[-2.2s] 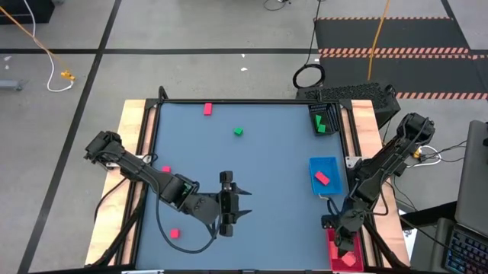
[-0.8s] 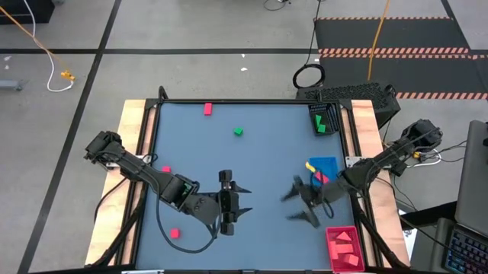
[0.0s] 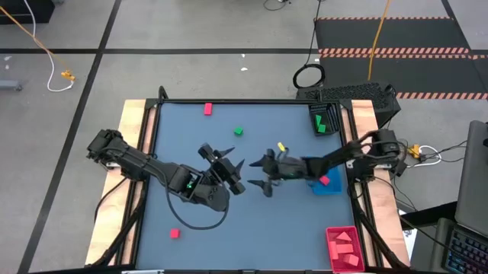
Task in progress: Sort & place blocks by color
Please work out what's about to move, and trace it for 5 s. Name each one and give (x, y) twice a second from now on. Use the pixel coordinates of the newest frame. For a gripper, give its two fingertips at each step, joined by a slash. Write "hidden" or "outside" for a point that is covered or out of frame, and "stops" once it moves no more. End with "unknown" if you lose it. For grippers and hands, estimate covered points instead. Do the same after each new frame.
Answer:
robot's left gripper: (235, 147)/(244, 158) (219, 138)/(229, 148) (213, 137)/(223, 147) stops
robot's right gripper: (248, 180)/(249, 165) (234, 144)/(239, 131) (231, 138)/(235, 128) (235, 136)/(240, 127) (235, 134)/(239, 128) (237, 135)/(238, 133) (240, 140)/(240, 140) (235, 134)/(238, 123) (237, 137)/(241, 129) (232, 139)/(237, 131) (240, 145)/(242, 140)

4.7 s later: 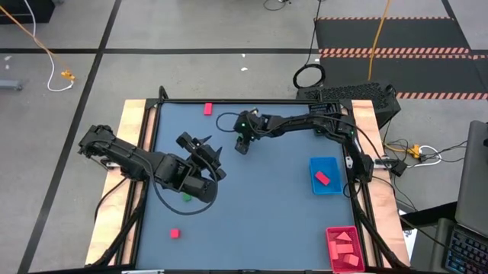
green cube: (239, 137) hidden hidden hidden hidden hidden (326, 123) hidden hidden (326, 123) (326, 123)
robot's left gripper: (212, 136)/(222, 146) (212, 137)/(222, 147) (213, 140)/(222, 151) (213, 145)/(222, 157) (213, 146)/(222, 157) (213, 146)/(222, 157) (213, 146)/(222, 157) (213, 146)/(221, 157) (220, 154)/(227, 166) (224, 154)/(231, 165) (188, 157)/(199, 162)
robot's right gripper: (236, 140)/(240, 134) (242, 147)/(244, 142) (258, 135)/(259, 129) (288, 112)/(291, 107) (317, 108)/(321, 105) (321, 115)/(326, 112) (319, 115)/(328, 110) (295, 128)/(300, 122) (277, 155)/(280, 146) (272, 170)/(274, 160) (273, 170)/(275, 159)

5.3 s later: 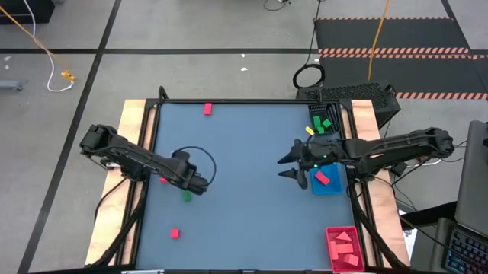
red cylinder block: (165, 175) (165, 175) (165, 175) (165, 175) (166, 176) (167, 176) (195, 170) (241, 161) (256, 167) (267, 171) (268, 170)
robot's left gripper: (169, 168)/(180, 172) (160, 173)/(172, 176) (161, 169)/(172, 171) (159, 171)/(170, 174) (162, 173)/(173, 177) (165, 174)/(172, 177) (178, 171)/(183, 174) (240, 159)/(243, 165) (255, 164)/(257, 171) (267, 168)/(269, 174) (267, 168)/(268, 175)
robot's right gripper: (278, 174)/(278, 164) (282, 179)/(281, 167) (281, 181)/(280, 170) (281, 182)/(280, 171) (281, 182)/(280, 171) (281, 182)/(280, 171) (281, 182)/(280, 170) (279, 181)/(277, 168) (286, 185)/(285, 171) (280, 186)/(280, 172) (280, 176)/(279, 159)

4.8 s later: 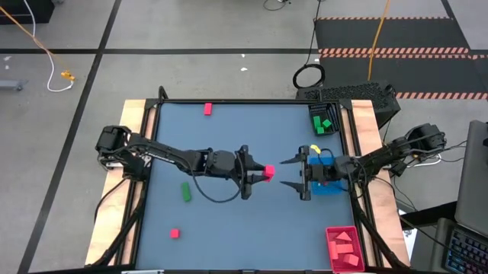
red cylinder block: (268, 172) (268, 168) (272, 173) (273, 175) (275, 175) (285, 172) (302, 167) (315, 165) (319, 172) (320, 182) (320, 182)
robot's left gripper: (268, 169)/(268, 176) (267, 165)/(269, 173) (272, 170)/(273, 178) (272, 171)/(273, 179) (269, 169)/(271, 182) (258, 161)/(262, 179) (258, 161)/(262, 179) (257, 161)/(261, 179) (255, 162)/(259, 180) (250, 155)/(257, 171) (229, 143)/(241, 153)
robot's right gripper: (280, 180)/(280, 163) (280, 177)/(279, 160) (272, 181)/(270, 164) (265, 181)/(265, 169) (265, 179)/(265, 172) (279, 169)/(280, 163) (295, 167)/(297, 162) (306, 166)/(309, 162) (311, 167)/(315, 162) (300, 165)/(305, 155) (292, 163)/(294, 151)

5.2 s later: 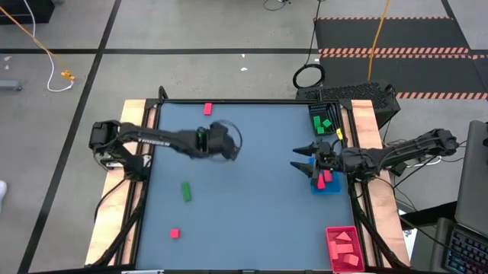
red cylinder block: (207, 109) hidden (207, 109) (207, 110) (209, 112) (234, 116) (245, 133) (252, 154) (255, 163) (255, 168) (254, 171)
robot's left gripper: (220, 135)/(232, 142) (208, 108)/(216, 111) (202, 107)/(215, 109) (201, 110)/(214, 113) (207, 112)/(212, 113) (229, 113)/(233, 115) (268, 157)/(271, 162) (259, 160)/(263, 166) (255, 162)/(257, 169) (254, 165)/(257, 171) (255, 169)/(257, 176)
robot's right gripper: (291, 162)/(293, 151) (292, 162)/(293, 150) (293, 164)/(293, 151) (292, 165)/(293, 153) (292, 165)/(293, 153) (292, 166)/(292, 153) (291, 179)/(289, 166) (285, 181)/(283, 170) (269, 172)/(271, 162) (253, 175)/(256, 164) (254, 171)/(255, 165)

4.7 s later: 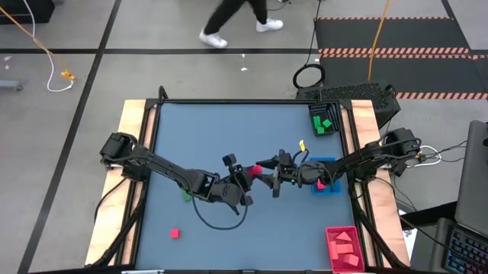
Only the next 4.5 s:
red cylinder block: (255, 170) (254, 172) (275, 174) (297, 176) (310, 170) (324, 171) stops
robot's left gripper: (254, 167)/(257, 174) (255, 169)/(258, 182) (250, 163)/(256, 182) (248, 164)/(253, 180) (247, 169)/(251, 183) (247, 169)/(251, 183) (247, 170)/(251, 183) (241, 171)/(247, 187) (239, 177)/(243, 194) (238, 178)/(243, 194)
robot's right gripper: (253, 173)/(256, 163) (254, 170)/(255, 167) (258, 173)/(258, 171) (293, 175)/(293, 172) (308, 170)/(310, 168) (325, 177)/(326, 175) (324, 181)/(326, 177) (315, 186)/(317, 179) (317, 192)/(319, 186) (320, 185)/(324, 178)

